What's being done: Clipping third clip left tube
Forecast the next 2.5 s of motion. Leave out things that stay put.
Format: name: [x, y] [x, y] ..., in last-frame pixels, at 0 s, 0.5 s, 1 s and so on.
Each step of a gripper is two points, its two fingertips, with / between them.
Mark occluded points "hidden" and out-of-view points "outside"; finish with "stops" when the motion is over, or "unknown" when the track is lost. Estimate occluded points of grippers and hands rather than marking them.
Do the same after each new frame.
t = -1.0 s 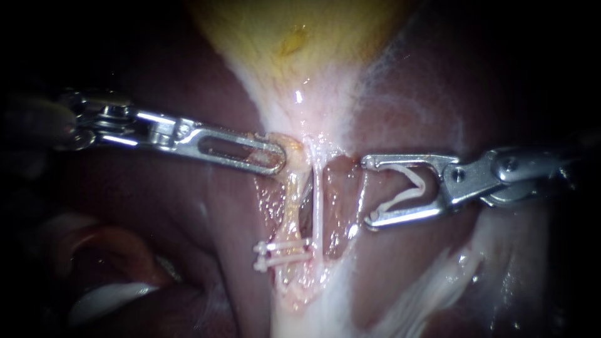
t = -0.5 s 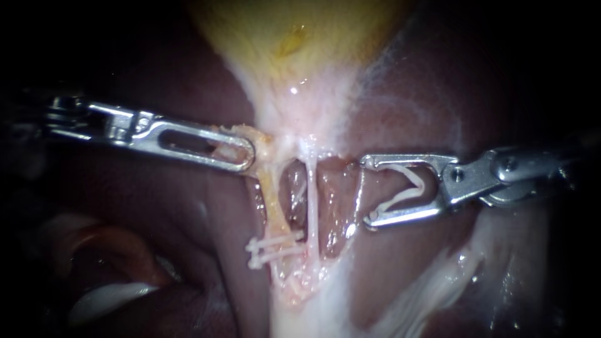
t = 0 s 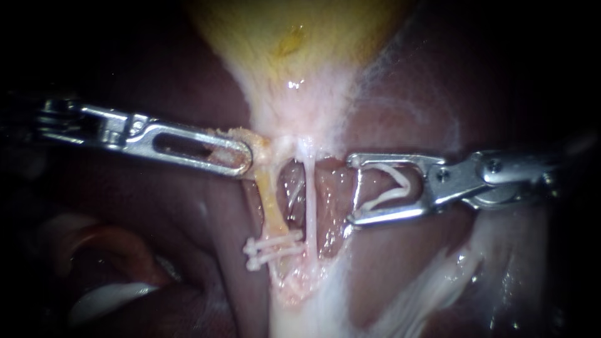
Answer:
white surgical clip: [383, 189] [334, 204] [297, 213] [273, 220] [260, 210] [257, 207]
right gripper: [348, 160]/[350, 221] [303, 178]/[303, 234] [271, 190]/[265, 242] [247, 198]/[239, 250] [231, 192]/[225, 238] [224, 203]/[223, 213]

